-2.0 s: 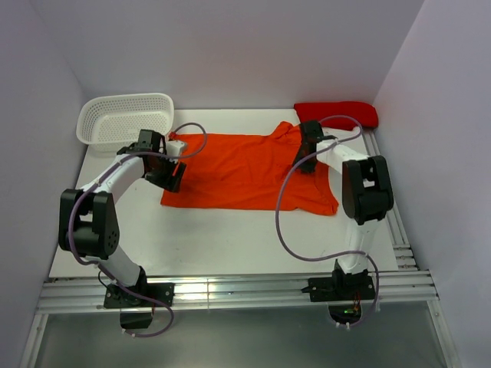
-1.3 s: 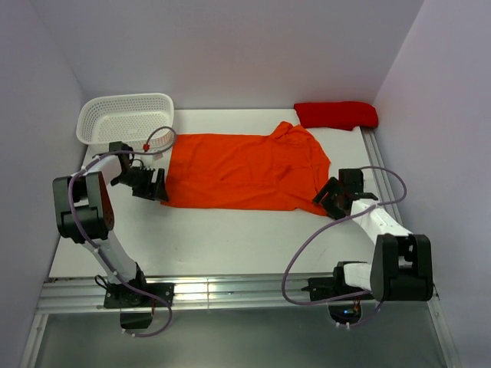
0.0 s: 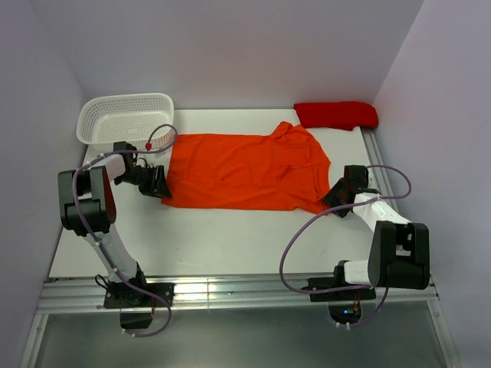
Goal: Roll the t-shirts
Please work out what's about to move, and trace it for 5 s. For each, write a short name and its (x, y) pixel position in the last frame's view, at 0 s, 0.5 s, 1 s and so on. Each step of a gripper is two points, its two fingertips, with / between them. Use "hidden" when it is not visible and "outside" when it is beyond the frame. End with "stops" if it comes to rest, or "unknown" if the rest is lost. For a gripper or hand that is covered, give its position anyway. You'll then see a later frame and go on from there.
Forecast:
orange t-shirt: (251, 171) (250, 172) (247, 181) (244, 196) (242, 202) stops
robot's left gripper: (166, 197)/(172, 197) (170, 200)/(170, 200) (163, 210)/(163, 210) (156, 225)/(156, 225) (148, 233)/(156, 236) (139, 218)/(152, 222) (146, 169)/(158, 174) (160, 158)/(171, 163) (166, 161)/(169, 162) stops
robot's right gripper: (324, 203)/(331, 210) (326, 207)/(326, 207) (327, 221)/(327, 221) (330, 235)/(330, 235) (327, 240)/(331, 244) (325, 223)/(333, 232) (323, 170)/(331, 178) (317, 151)/(324, 156) (308, 147)/(316, 151) (292, 150)/(300, 152) (296, 152)/(296, 152)

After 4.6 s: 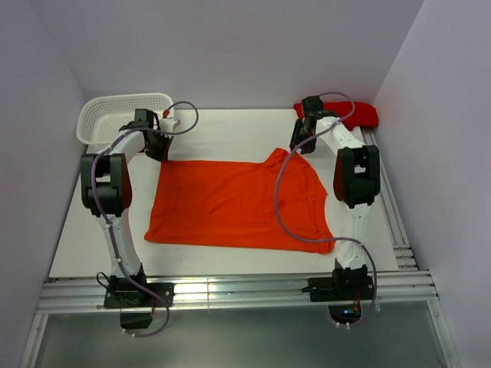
orange t-shirt: (242, 203) (242, 203) (242, 203) (242, 203) (242, 203) (242, 203) (242, 205) (242, 209) (242, 213) stops
robot's left gripper: (167, 161)/(167, 161) (168, 161)/(168, 161) (167, 160)/(167, 160) (167, 159)/(167, 159) (168, 159)/(168, 159) (167, 161)/(167, 161) (162, 160)/(162, 160) (161, 178)/(161, 178) (158, 181)/(158, 181) (159, 195)/(159, 195) (155, 196)/(162, 201)
robot's right gripper: (292, 150)/(301, 153) (296, 152)/(296, 152) (299, 148)/(299, 148) (293, 151)/(299, 153) (293, 153)/(293, 153) (301, 154)/(301, 154) (308, 160)/(308, 160) (314, 175)/(314, 175) (317, 183)/(317, 183) (316, 199)/(316, 199) (313, 199)/(320, 202)

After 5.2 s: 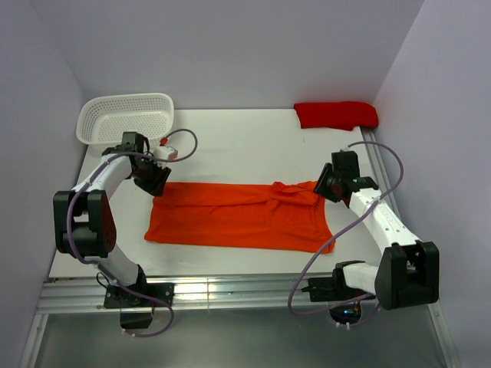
robot's right gripper: (314, 190)/(322, 194) (289, 187)/(296, 190) (283, 187)/(291, 191) (275, 179)/(282, 181) (275, 186)/(282, 188) (273, 185)/(278, 186) (275, 187)/(275, 187) (272, 196)/(272, 196) (266, 221)/(271, 222) (278, 188)/(286, 191) (290, 195)/(297, 197)

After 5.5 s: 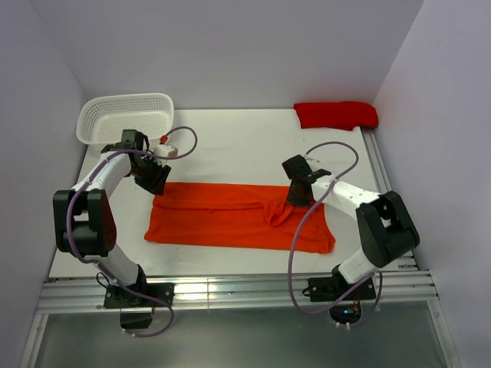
orange t-shirt: (241, 215) (241, 215) (241, 215) (241, 215) (241, 215) (241, 215) (241, 215) (241, 215) (243, 213) (261, 205) (273, 202)
robot's left gripper: (155, 189)/(163, 194) (155, 189)/(163, 194) (155, 189)/(163, 194) (155, 188)/(163, 193) (156, 188)/(163, 193) (155, 191)/(162, 195) (152, 190)/(161, 196) (150, 186)/(160, 193) (151, 187)/(160, 193) (154, 190)/(163, 195) (163, 179)/(173, 183)
robot's right gripper: (295, 203)/(295, 203) (295, 218)/(295, 218) (297, 228)/(304, 232) (313, 196)/(321, 201) (318, 201)/(319, 202) (324, 189)/(326, 190) (318, 199)/(329, 207) (309, 212)/(324, 221) (318, 213)/(318, 213) (337, 195)/(337, 195) (342, 188)/(354, 195)

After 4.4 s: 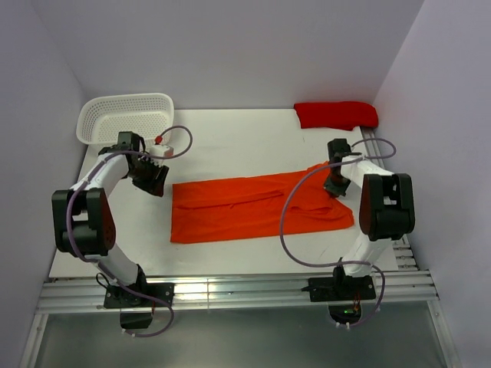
orange t-shirt: (259, 205) (273, 202) (274, 202) (274, 202) (274, 202) (273, 202) (271, 202) stops
robot's left gripper: (153, 190)/(163, 195) (162, 181)/(172, 185) (170, 181)/(180, 182) (176, 182)/(186, 182) (185, 187)/(194, 188) (188, 188)/(192, 188) (187, 188)/(187, 188) (179, 188)/(179, 188) (184, 181)/(184, 181) (189, 180)/(190, 181) (190, 180)/(192, 181)
robot's right gripper: (334, 197)/(334, 197) (342, 189)/(353, 196) (287, 181)/(295, 186) (201, 213)/(210, 214) (186, 230)/(196, 230) (186, 237)/(195, 236) (186, 238)/(186, 238) (180, 241)/(180, 241) (181, 235)/(181, 235) (188, 235)/(188, 235) (187, 232)/(187, 232)

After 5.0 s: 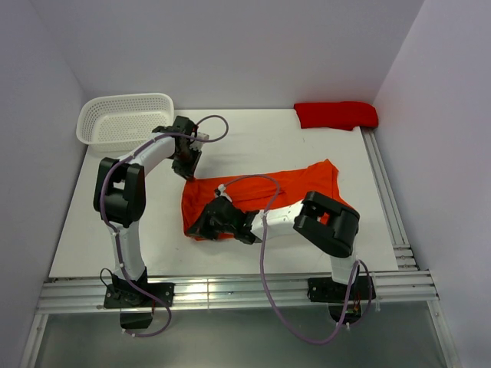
robot's left gripper: (190, 180)/(192, 181) (191, 177)/(191, 177) (187, 180)/(187, 180) (193, 182)/(194, 182) (196, 181)/(203, 184) (199, 167)/(212, 174) (184, 172)/(197, 176) (186, 186)/(197, 189) (189, 187)/(199, 189) (190, 185)/(199, 187) (193, 185)/(200, 186)
robot's right gripper: (187, 232)/(187, 232) (186, 229)/(186, 229) (180, 226)/(180, 226) (195, 232)/(195, 232) (203, 235)/(203, 235) (205, 235)/(205, 235) (210, 236)/(210, 236) (210, 228)/(214, 232) (179, 210)/(185, 212) (197, 222)/(204, 222) (200, 229)/(208, 229)

